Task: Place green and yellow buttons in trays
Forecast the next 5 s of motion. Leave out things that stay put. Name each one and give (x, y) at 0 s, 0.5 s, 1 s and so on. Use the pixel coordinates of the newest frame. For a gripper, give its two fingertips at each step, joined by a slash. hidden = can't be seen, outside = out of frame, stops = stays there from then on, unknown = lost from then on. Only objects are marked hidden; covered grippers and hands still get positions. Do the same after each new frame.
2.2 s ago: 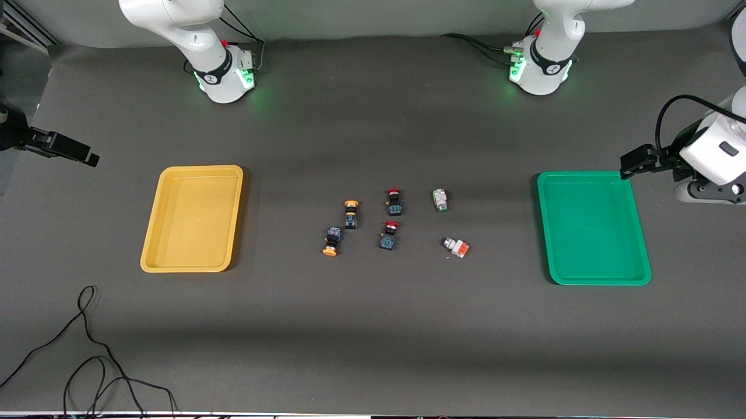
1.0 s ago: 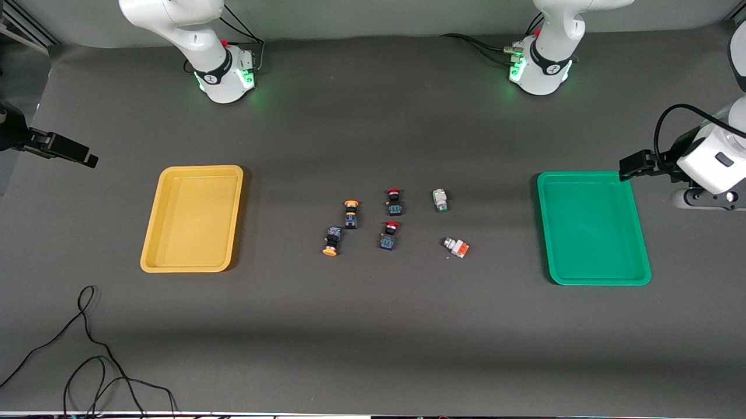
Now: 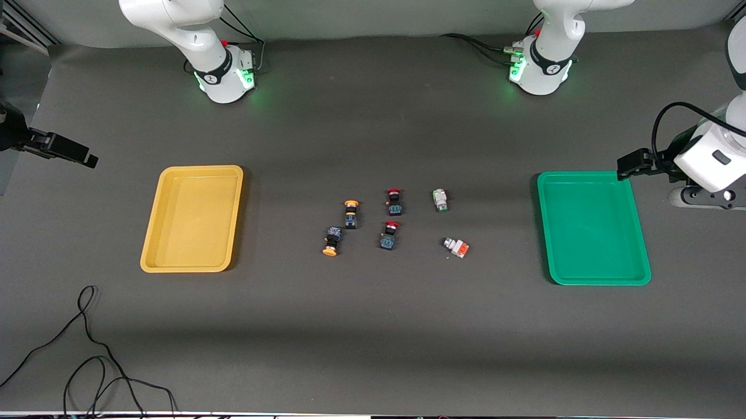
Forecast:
robot's left gripper: (621, 176)/(668, 178) (617, 180)/(665, 183) (616, 181)/(664, 183) (617, 180)/(665, 182) (610, 179)/(657, 182) (512, 176)/(555, 176) (450, 162)/(490, 159) (432, 176)/(466, 173) (426, 196)/(456, 193) (427, 197)/(453, 194) (434, 199)/(444, 198)
robot's right gripper: (54, 155)/(95, 163) (54, 155)/(94, 163) (53, 155)/(94, 163) (53, 155)/(94, 163) (53, 154)/(94, 163) (103, 163)/(144, 167) (192, 196)/(230, 201) (237, 209)/(272, 214) (275, 224)/(307, 229) (294, 230)/(325, 234) (306, 235)/(335, 239)

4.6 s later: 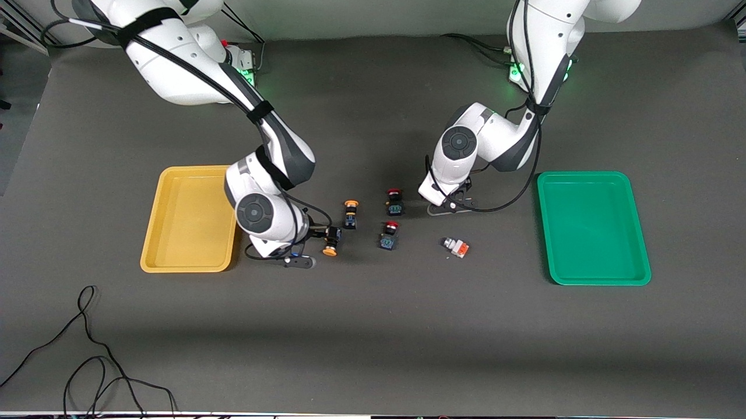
black button with yellow cap: (332, 241) (332, 241) (332, 242) (327, 248) (283, 242) (220, 217) (204, 209) (206, 210) stops
white button with green cap: hidden hidden hidden (611, 206) (586, 229) (574, 238) stops
robot's left gripper: (429, 197)/(451, 194) (435, 200)/(446, 198) (477, 190)/(489, 187) (590, 191)/(604, 190) (579, 227)/(591, 227) (568, 235)/(581, 235) (592, 234)/(629, 234) (601, 230)/(643, 231) (496, 232)/(535, 229) (446, 240)/(477, 236) (445, 248)/(472, 234)
robot's right gripper: (298, 231)/(328, 234) (307, 237)/(337, 241) (314, 237)/(340, 241) (320, 241)/(334, 243) (279, 238)/(294, 241) (212, 210)/(228, 211) (195, 204)/(210, 204) (199, 207)/(214, 206) (199, 212)/(212, 211) (202, 214)/(216, 213) (186, 214)/(215, 212)

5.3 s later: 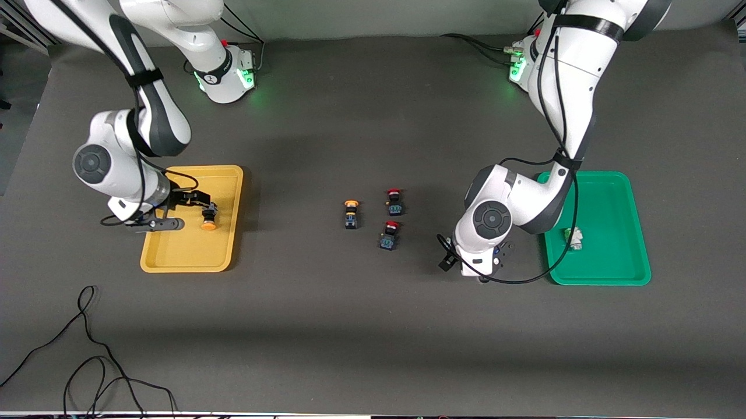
black button with yellow cap: (351, 214) (351, 214) (351, 214) (351, 214) (351, 214) hidden (316, 208) (272, 201) (199, 188) (140, 180) (150, 194)
white and orange button: (456, 247) (456, 247) (460, 248) (529, 222) (615, 215) (608, 218) stops
robot's left gripper: (446, 261)/(466, 238) (451, 259)/(465, 237) (459, 259)/(468, 248) (522, 232)/(538, 226) (615, 223)/(631, 223) (602, 223)/(616, 223) (615, 227)/(651, 229) (649, 220)/(692, 221) (638, 188)/(686, 193) (619, 172)/(669, 178) (622, 165)/(672, 171)
robot's right gripper: (175, 207)/(206, 206) (205, 208)/(236, 213) (275, 214)/(306, 223) (314, 218)/(345, 224) (326, 217)/(355, 222) (337, 216)/(353, 219) (326, 223)/(337, 225) (249, 190)/(262, 192) (155, 177)/(168, 175) (136, 187)/(147, 184) (154, 201)/(164, 199)

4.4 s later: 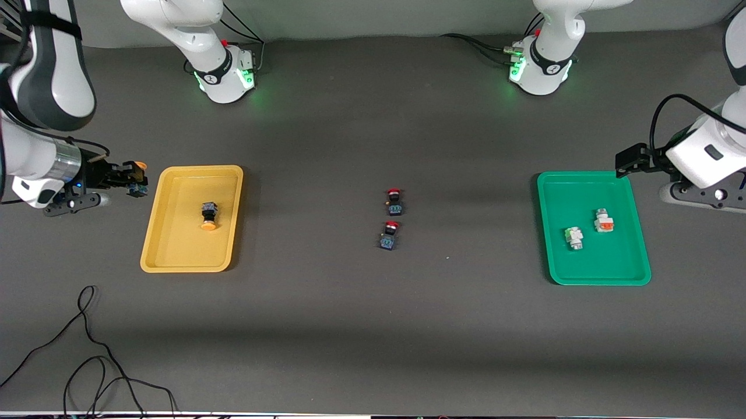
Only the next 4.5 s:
black button with yellow cap: (139, 178) (149, 191) (159, 204) (166, 212) stops
robot's right gripper: (134, 184)/(145, 182) (153, 198)/(164, 195) (158, 210)/(168, 208) (161, 214)/(172, 213) (144, 212)/(172, 207) (101, 187)/(133, 184) (34, 160)/(72, 158) (48, 143)/(89, 144) (65, 138)/(106, 139) (94, 156)/(137, 154)

